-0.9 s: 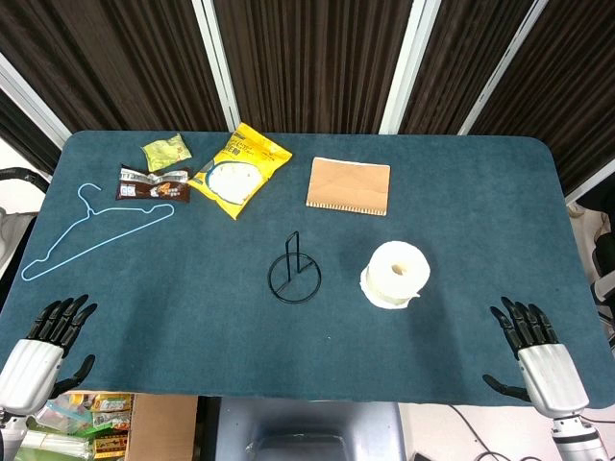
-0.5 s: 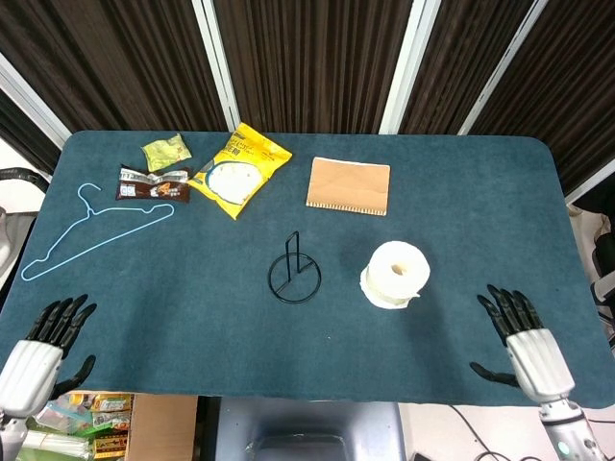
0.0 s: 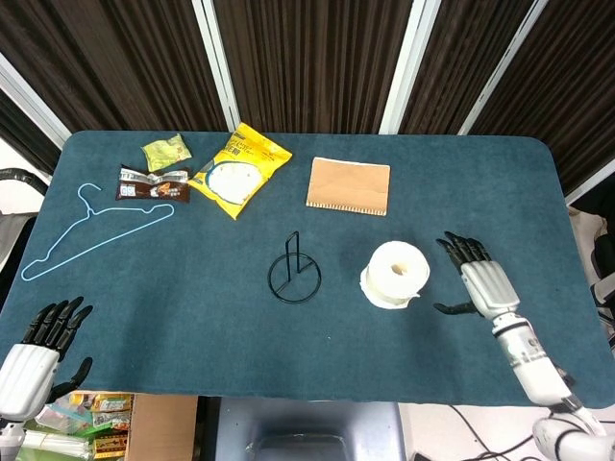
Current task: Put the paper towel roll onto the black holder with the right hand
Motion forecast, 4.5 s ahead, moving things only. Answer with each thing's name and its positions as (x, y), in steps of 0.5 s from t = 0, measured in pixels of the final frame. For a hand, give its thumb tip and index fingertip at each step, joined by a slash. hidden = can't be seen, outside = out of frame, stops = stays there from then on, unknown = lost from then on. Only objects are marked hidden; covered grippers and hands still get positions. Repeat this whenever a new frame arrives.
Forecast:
white paper towel roll: (395, 275) (395, 275) (394, 275) (387, 263) (334, 234) (299, 228) (301, 232) (297, 232) (289, 262) (289, 262)
right robot hand: (434, 305)/(437, 240) (414, 297)/(415, 234) (409, 299)/(407, 246) (406, 295)/(408, 232) (357, 272)/(359, 200) (322, 266)/(324, 191) (320, 267)/(322, 197) (318, 259)/(328, 201) (340, 272)/(342, 190) (448, 365)/(445, 295)

